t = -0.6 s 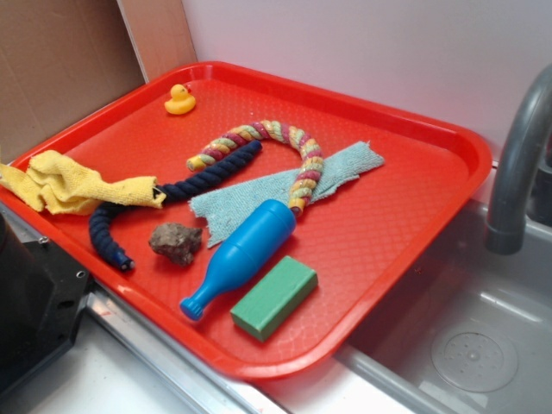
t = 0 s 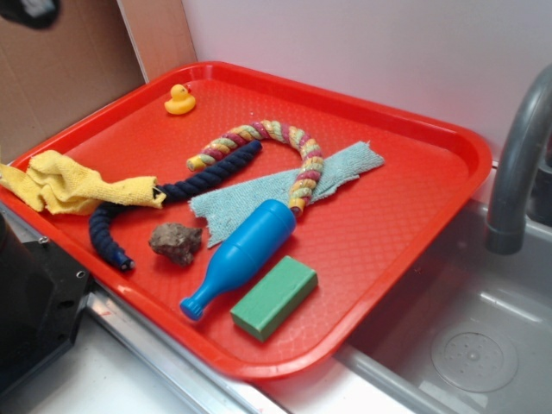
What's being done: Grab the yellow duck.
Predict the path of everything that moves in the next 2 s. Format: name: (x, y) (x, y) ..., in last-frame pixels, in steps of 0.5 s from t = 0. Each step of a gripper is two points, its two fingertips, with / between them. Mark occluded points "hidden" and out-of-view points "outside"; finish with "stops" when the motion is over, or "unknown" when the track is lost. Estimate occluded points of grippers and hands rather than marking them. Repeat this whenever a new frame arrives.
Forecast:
robot's right gripper: outside/(46, 25) (48, 36)/(112, 39) (135, 67)/(187, 73) (153, 95)/(199, 103) (178, 104)/(216, 113)

